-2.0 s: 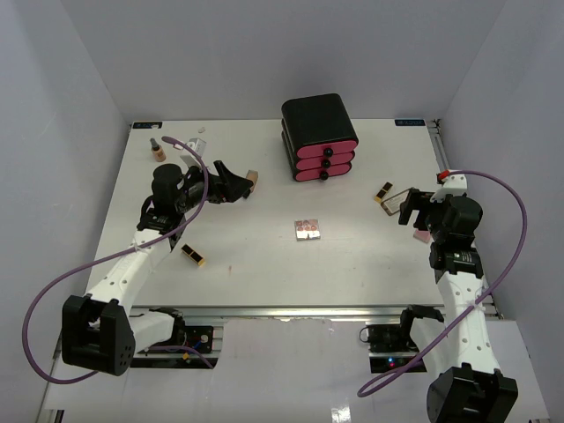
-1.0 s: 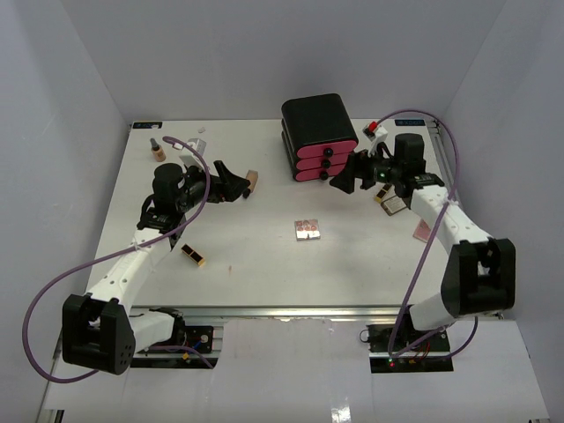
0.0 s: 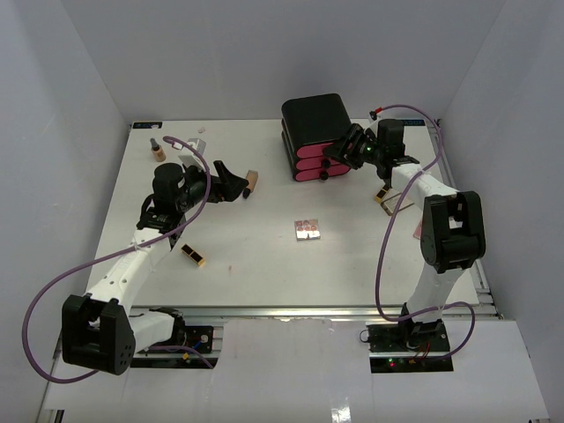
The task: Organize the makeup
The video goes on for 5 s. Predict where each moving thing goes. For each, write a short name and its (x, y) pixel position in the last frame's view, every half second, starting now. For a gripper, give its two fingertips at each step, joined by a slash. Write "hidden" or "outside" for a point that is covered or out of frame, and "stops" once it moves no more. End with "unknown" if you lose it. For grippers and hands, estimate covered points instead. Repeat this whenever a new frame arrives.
pink top drawer with black knob: (323, 131) (323, 132) (326, 146) (328, 155) (329, 160) (330, 160) (330, 163) stops
robot's left gripper: (226, 180)/(247, 181) (226, 180)/(247, 181) (226, 179)/(247, 181) (225, 179)/(247, 181) (224, 179)/(246, 181) (224, 183)/(246, 182) (244, 182)/(265, 181) (236, 183)/(254, 185) (246, 187)/(256, 188) (246, 187)/(256, 189) (291, 162)/(301, 167)
robot's right gripper: (324, 150)/(332, 157) (324, 149)/(329, 153) (329, 167)/(334, 171) (333, 179)/(338, 182) (333, 175)/(347, 186) (344, 195)/(354, 195) (359, 206)/(369, 190) (363, 206)/(373, 190) stops

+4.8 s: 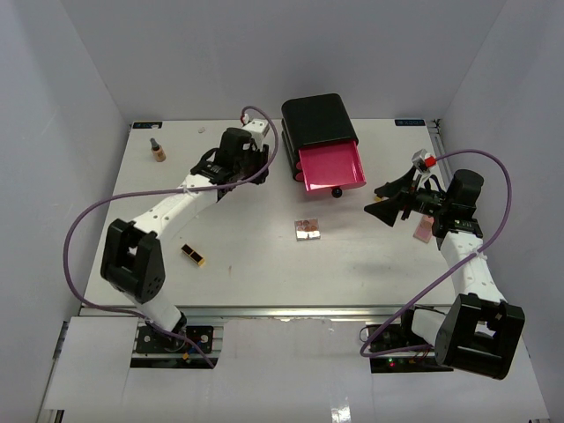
robot's left gripper: (257, 169)/(268, 172) (319, 160)/(329, 167) (330, 163)/(339, 170) (332, 164)/(341, 172) (332, 164)/(341, 172) (328, 161)/(341, 171) (242, 133)/(258, 134) (171, 171)/(189, 158) (156, 168)/(176, 159) (150, 158)/(170, 151) (151, 151)/(167, 146)

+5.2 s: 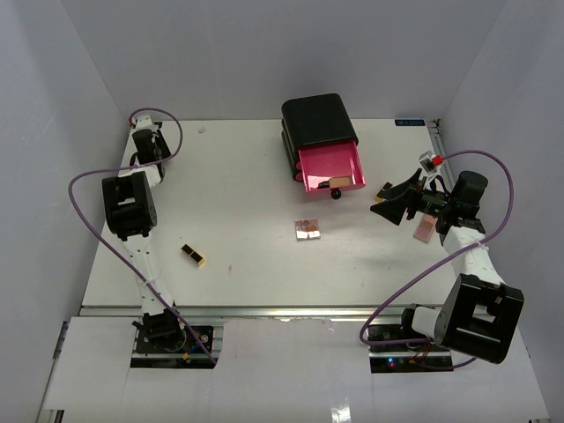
foundation bottle with dark pump cap: hidden hidden (257, 126) hidden hidden hidden hidden hidden hidden (316, 175) (316, 175)
robot's left gripper: (154, 150)/(164, 147) (175, 150)/(184, 146) (269, 116)/(278, 120) (319, 138)/(328, 148) (324, 151)/(331, 162) (323, 148)/(329, 159) (322, 145)/(331, 161) (325, 142)/(335, 159) (330, 139)/(340, 152) (328, 135)/(329, 136) (283, 158)/(283, 158)
robot's right gripper: (371, 206)/(379, 193) (372, 205)/(380, 193) (377, 204)/(387, 191) stops

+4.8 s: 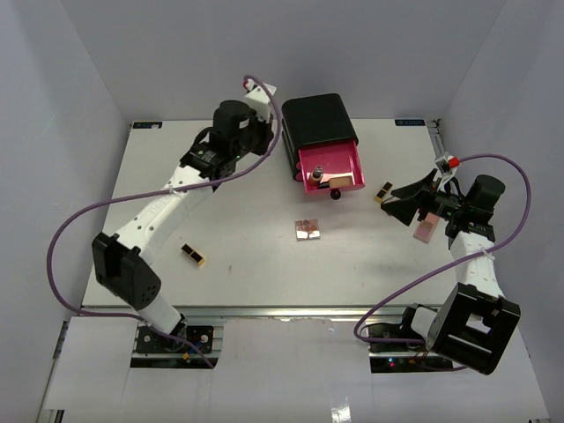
robot's left gripper: (276, 136)/(276, 136) (295, 191)/(295, 191) (316, 200)/(316, 200) (320, 184)/(320, 184) (322, 166)/(328, 179) (324, 156)/(331, 173) (323, 151)/(333, 171) (310, 147)/(316, 156) (312, 168)/(313, 169) (315, 180)/(316, 181) (308, 180)/(312, 185)

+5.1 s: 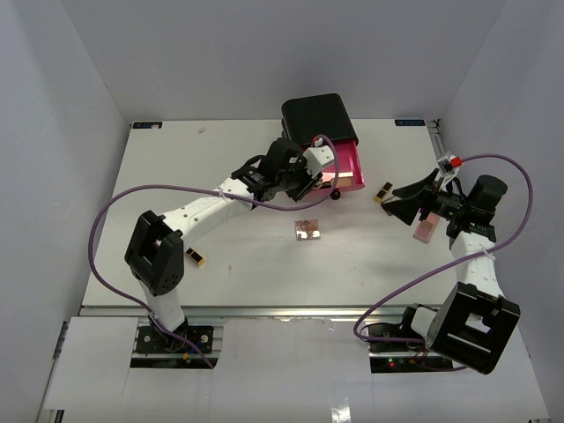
foundation bottle with dark pump cap: (316, 182) hidden hidden hidden (314, 172) (321, 165) (320, 165) (323, 164) (326, 162) (330, 161) (331, 165)
robot's left gripper: (306, 182)/(312, 190) (307, 178)/(316, 191) (314, 167)/(323, 180) (318, 170)/(322, 176) (318, 156)/(323, 161) (325, 150)/(330, 156) (323, 151)/(328, 155) (312, 141)/(317, 142) (322, 143)/(326, 143) (323, 151)/(327, 151) (325, 155)/(329, 155)

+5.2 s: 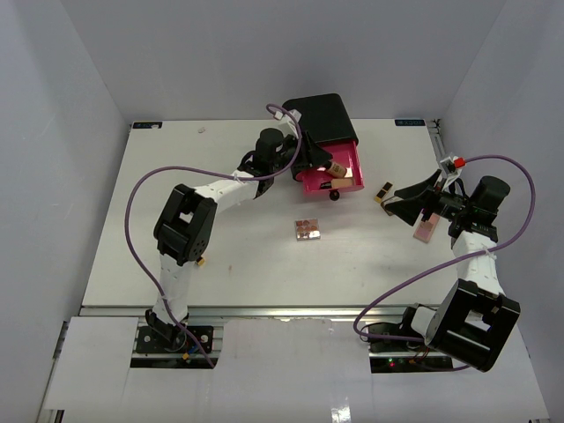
pink top drawer with black knob: (330, 167) (330, 167) (330, 167) (330, 167) (330, 167) (330, 167) (330, 167) (328, 158) (327, 149) (324, 139) (323, 131)
beige makeup tube with black cap: (337, 184) (337, 184) (337, 184) (337, 184) (337, 184) (337, 184) (337, 183) (336, 171) (335, 161) (332, 151) hidden
foundation bottle with dark pump cap: (332, 167) (331, 174) (331, 174) (331, 174) (331, 174) (331, 174) (330, 174) (328, 163) (328, 154) (326, 145) hidden
robot's left gripper: (323, 157)/(332, 156) (315, 154)/(329, 155) (299, 147)/(309, 151) (244, 177)/(269, 192) (230, 179)/(258, 194) stops
robot's right gripper: (386, 204)/(395, 192) (386, 204)/(395, 192) (375, 216)/(383, 198) (339, 228)/(338, 211) (334, 231)/(334, 229) (331, 211)/(331, 204) (331, 209)/(332, 200) (329, 198)/(330, 188) (321, 182)/(323, 172) (319, 170)/(321, 159) (314, 167)/(318, 151)

